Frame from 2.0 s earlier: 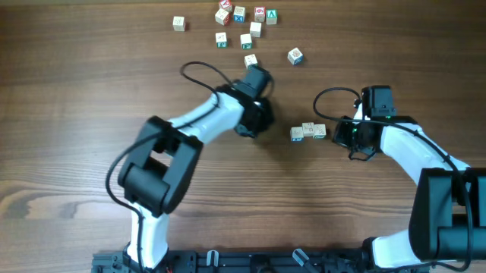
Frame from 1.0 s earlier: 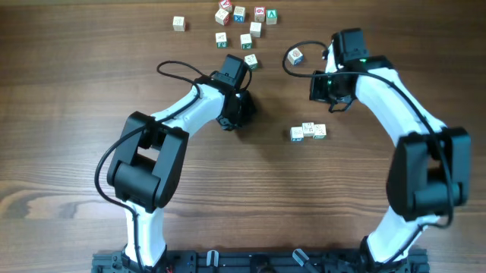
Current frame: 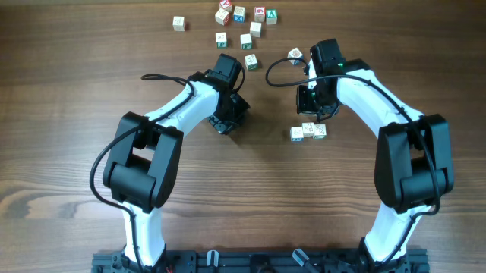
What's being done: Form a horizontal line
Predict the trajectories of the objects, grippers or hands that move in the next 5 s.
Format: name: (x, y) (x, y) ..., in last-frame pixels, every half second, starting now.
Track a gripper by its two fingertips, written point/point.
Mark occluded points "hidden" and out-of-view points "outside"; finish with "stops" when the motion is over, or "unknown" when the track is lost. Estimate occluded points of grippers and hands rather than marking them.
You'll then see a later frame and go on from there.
right gripper: (307, 113)/(308, 113) (306, 116)/(308, 116) (306, 117)/(308, 117) (307, 116)/(308, 116) (307, 118)/(309, 118) (308, 121)/(310, 121) (308, 122)/(310, 122) stops

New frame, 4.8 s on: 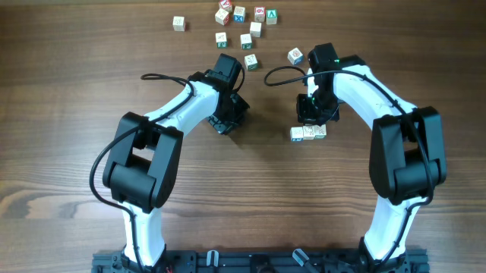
right gripper: (308, 125)/(309, 125) (308, 126)/(309, 126) (312, 124)/(313, 124) (316, 123)/(317, 123) (318, 122)/(319, 122) (318, 123)/(319, 123) (319, 122)/(321, 122) (323, 116)/(325, 116) (322, 121)/(324, 121) (321, 126)/(323, 126) (321, 128)/(323, 128)

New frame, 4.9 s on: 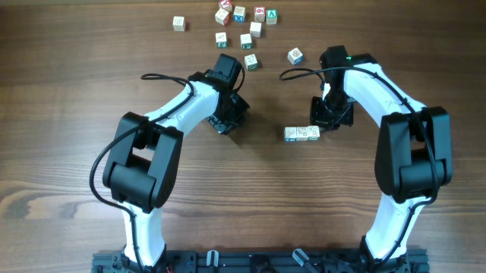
left gripper: (236, 124)/(236, 124) (236, 124)/(236, 124) (231, 124)/(231, 124) (226, 124)/(226, 124) (227, 123)/(227, 123) stops
right gripper: (320, 129)/(322, 129) (324, 125)/(326, 125) (326, 124)/(328, 124) (325, 123)/(327, 123) (323, 117)/(324, 117) (320, 115)/(322, 115) (315, 113)/(317, 113) (312, 114)/(313, 114) (311, 116)/(313, 116) stops

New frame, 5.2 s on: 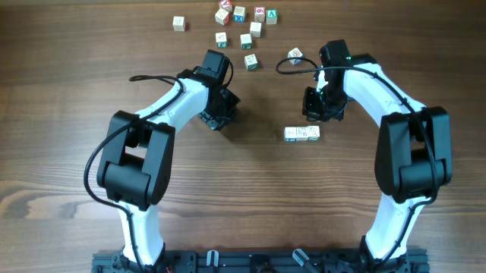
left gripper: (229, 120)/(229, 120) (229, 120)/(229, 120) (229, 120)/(229, 120) (229, 120)/(229, 120) (229, 120)/(229, 120) (229, 120)/(229, 120) (223, 117)/(224, 117) (196, 106)/(208, 106) (183, 115)/(210, 111) (172, 121)/(211, 116) (172, 121)/(211, 116)
right gripper: (311, 120)/(312, 120) (311, 122)/(312, 122) (311, 124)/(313, 124) (311, 124)/(313, 124) (311, 125)/(313, 125) (310, 118)/(311, 118) (315, 94)/(317, 95) (347, 69)/(354, 73) (368, 78)/(390, 86) (385, 88)/(420, 100) (390, 103)/(424, 115)

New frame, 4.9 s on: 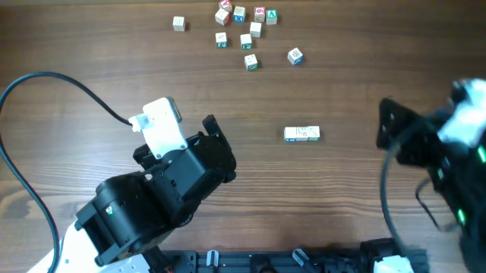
right gripper: (386, 99)/(422, 112) (409, 117)/(431, 124) (432, 135)/(440, 136) (418, 131)/(430, 133) (403, 128)/(411, 130) (387, 130)/(413, 140) (379, 131)/(414, 145) stops

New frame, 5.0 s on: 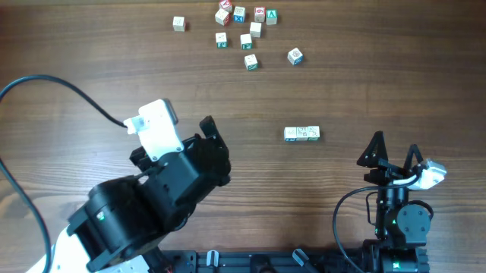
left gripper: (168, 124)/(209, 117) (151, 114)/(183, 99) (140, 120)/(165, 103) (140, 141)/(163, 130) (137, 148)/(161, 136) (129, 149)/(158, 137) stops

